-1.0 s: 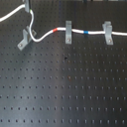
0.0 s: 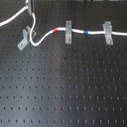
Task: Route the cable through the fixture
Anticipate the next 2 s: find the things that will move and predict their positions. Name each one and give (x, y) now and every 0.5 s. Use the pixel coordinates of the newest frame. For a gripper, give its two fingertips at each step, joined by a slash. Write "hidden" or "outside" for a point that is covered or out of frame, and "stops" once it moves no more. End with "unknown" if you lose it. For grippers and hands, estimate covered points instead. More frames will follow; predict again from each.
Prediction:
white cable: (49, 33) (50, 34) (49, 35) (52, 32) (56, 30)
robot gripper: (31, 15)/(33, 14) (27, 19)/(29, 18) (23, 19)/(25, 19) (21, 20)/(23, 20) (20, 22)/(22, 21)

